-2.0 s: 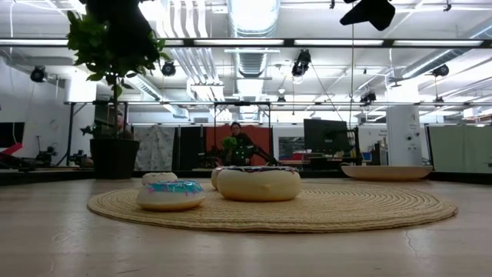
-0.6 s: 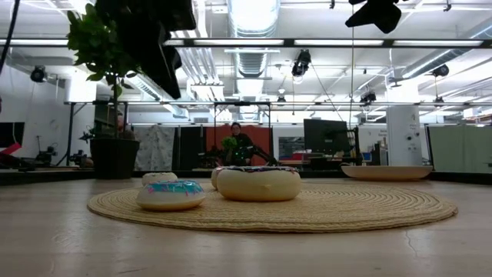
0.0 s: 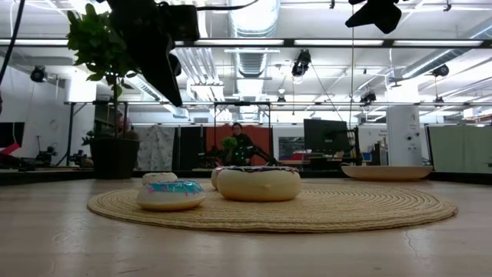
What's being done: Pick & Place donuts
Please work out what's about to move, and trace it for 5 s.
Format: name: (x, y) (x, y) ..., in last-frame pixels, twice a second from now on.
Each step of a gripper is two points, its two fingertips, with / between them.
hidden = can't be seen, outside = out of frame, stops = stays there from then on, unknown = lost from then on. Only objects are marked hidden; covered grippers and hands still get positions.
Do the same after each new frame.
robot's left gripper: (180, 102)/(176, 95) (182, 105)/(176, 97) (168, 132)/(157, 130) (165, 147)/(152, 146) (166, 155)/(150, 156) (167, 164)/(151, 165) (169, 164)/(153, 164) (169, 168)/(153, 169) (164, 164)/(148, 164) (149, 152)/(135, 150) (153, 128)/(146, 121)

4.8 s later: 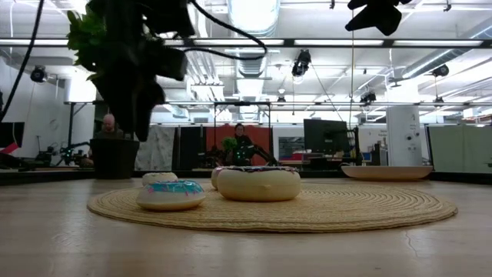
robot's left gripper: (143, 136)/(133, 132) (162, 127)/(157, 118) (164, 142)/(159, 135) (165, 141)/(158, 135) (165, 142)/(159, 138) (168, 137)/(163, 132) (163, 139)/(157, 133) (161, 131)/(147, 124) (168, 157)/(151, 156) (170, 167)/(152, 169) (169, 169)/(149, 171)

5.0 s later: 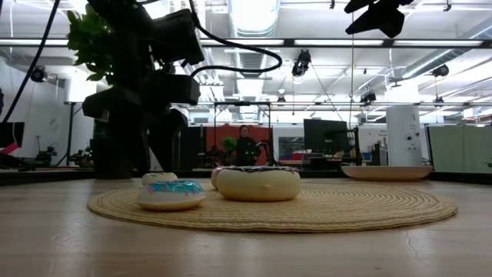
small white-frosted donut: (160, 181) (160, 181) (160, 181) (161, 180) (164, 177) (180, 155) (225, 102) (257, 47) (275, 15) (278, 9) (278, 8)
robot's left gripper: (169, 169)/(149, 171) (169, 177)/(150, 181) (170, 178)/(151, 182) (168, 178)/(153, 182) (169, 177)/(156, 180) (180, 159)/(170, 160) (229, 102)/(227, 99) (258, 49)/(261, 40) (275, 21)/(279, 4) (277, 17)/outside (276, 18)/outside
robot's right gripper: (346, 13)/(347, 32) (346, 13)/(347, 32) (346, 15)/(347, 34) (347, 18)/(348, 36) (347, 18)/(348, 36) (347, 18)/(348, 36) (346, 16)/(347, 34) outside/(342, 11) outside outside (294, 7)/(284, 5)

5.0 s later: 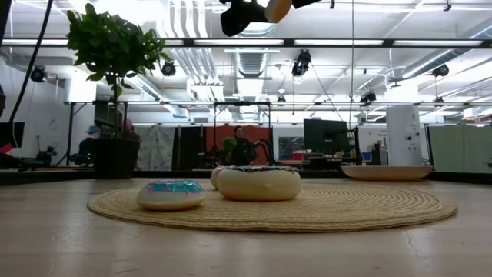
robot's right gripper: (294, 7)/(284, 5) outside (292, 2)/outside (292, 0)/outside outside outside (285, 1)/outside (284, 0)/outside stops

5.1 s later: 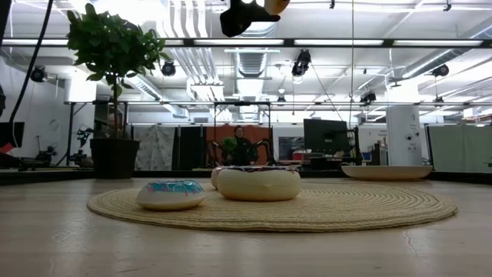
small white-frosted donut: (277, 2) (278, 2) (281, 11) (298, 33) (334, 62) (350, 70) (361, 80) (369, 100) (372, 124) (373, 142) (367, 146)
robot's left gripper: (276, 16)/outside (264, 11)/outside (248, 2)/outside (248, 4)/outside (248, 4)/outside (239, 16)/outside stops
robot's right gripper: outside outside (284, 9)/(280, 7) (299, 33)/(297, 30) (335, 61)/(334, 59) (351, 70)/(351, 68) (363, 79)/(364, 76) (373, 101)/(375, 98) (369, 124)/(373, 120) (374, 145)/(376, 141) (365, 147)/(369, 143)

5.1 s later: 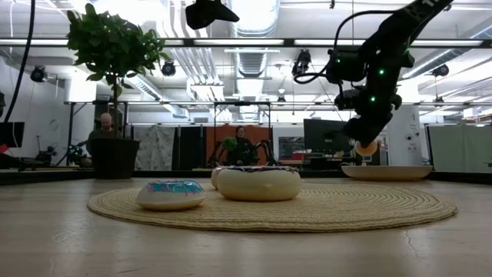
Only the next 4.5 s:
robot's left gripper: (236, 17)/outside (236, 17)/outside (236, 17)/outside (236, 17)/outside (236, 17)/outside (238, 9)/outside outside outside outside outside
robot's right gripper: (365, 147)/(369, 143) (365, 148)/(369, 144) (364, 151)/(369, 146) (357, 161)/(361, 160) (341, 124)/(342, 128) (336, 61)/(335, 69) (340, 51)/(338, 59) (330, 42)/(328, 49) stops

